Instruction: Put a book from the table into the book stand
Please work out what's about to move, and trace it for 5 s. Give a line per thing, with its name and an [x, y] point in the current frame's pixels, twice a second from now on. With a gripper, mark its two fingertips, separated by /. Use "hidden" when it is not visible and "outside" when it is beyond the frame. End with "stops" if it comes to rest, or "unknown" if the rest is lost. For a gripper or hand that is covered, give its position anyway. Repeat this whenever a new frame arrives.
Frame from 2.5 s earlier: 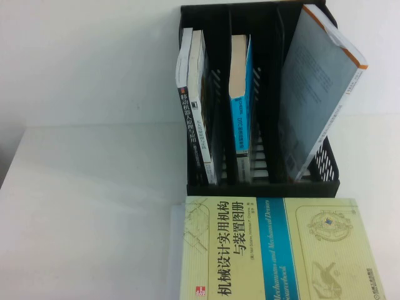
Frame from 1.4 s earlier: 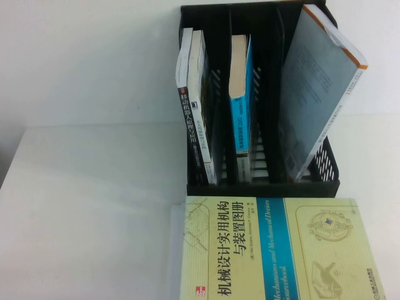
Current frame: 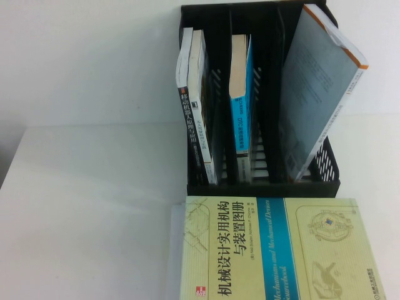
yellow-green hardcover book with blue spine: [276, 251] [276, 251] [276, 251] [276, 251] [265, 249] [243, 247] [224, 245] [221, 244] [219, 244] stops
robot's left gripper: outside outside [102, 250]/[102, 250] [139, 253]/[139, 253] [143, 247]/[143, 247] [125, 236]/[134, 229] [104, 239]/[118, 219] [133, 263]/[141, 236] [134, 266]/[143, 237] [147, 279]/[155, 249] [160, 282]/[169, 252]
robot's right gripper: outside outside outside outside [365, 268]/[366, 268] [338, 257]/[338, 257] [315, 250]/[315, 250] [309, 249]/[309, 249] stops

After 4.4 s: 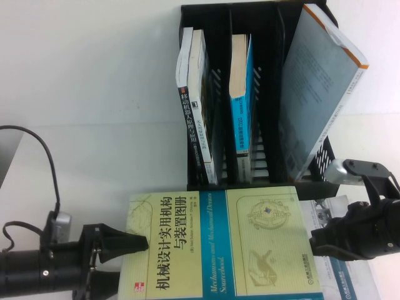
yellow-green hardcover book with blue spine: [216, 243] [216, 244] [214, 243] [208, 239] [185, 209] [165, 159] [177, 82] [242, 56] [222, 65] [206, 55] [234, 70]
small blue and grey paperback: [241, 104] [241, 104] [241, 104] [241, 104] [241, 104] [241, 104] [241, 104] [241, 104] [239, 105] [233, 109] [235, 107]
robot's left gripper: [143, 277]/[151, 247] [155, 280]/[163, 250] [171, 274]/[176, 257] [163, 265]/[169, 249] [148, 211]/[152, 204] [118, 144]/[126, 137] [131, 37]/[141, 26] [214, 27]/[225, 18] [191, 25]/[204, 17] [169, 7]/outside [224, 41]/[238, 36]
robot's right gripper: [307, 247]/[307, 247] [307, 247]/[307, 247] [306, 246]/[306, 246] [309, 242]/[309, 242] [321, 216]/[321, 216] [324, 210]/[324, 210] [372, 172]/[372, 172] [389, 172]/[389, 172] [387, 177]/[387, 177] [385, 181]/[385, 181] [383, 179]/[383, 179]

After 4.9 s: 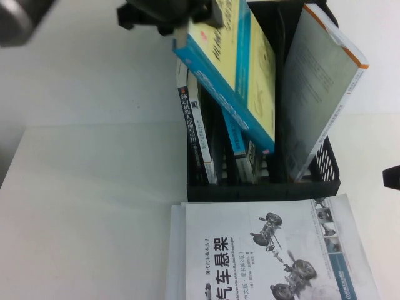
yellow-green hardcover book with blue spine: [231, 67] [243, 82] [251, 92] [253, 93] [255, 93] stops
robot's left gripper: [215, 25]/[229, 19] [249, 71]/[262, 69] [251, 57]/[283, 55] [203, 5]/[204, 5] outside [83, 137]/[84, 137] [97, 182]/[98, 182] [38, 198]/[38, 198] outside outside outside
robot's right gripper: [384, 180]/[384, 180] [380, 176]/[380, 176] [375, 187]/[375, 187] outside outside outside outside outside outside outside outside

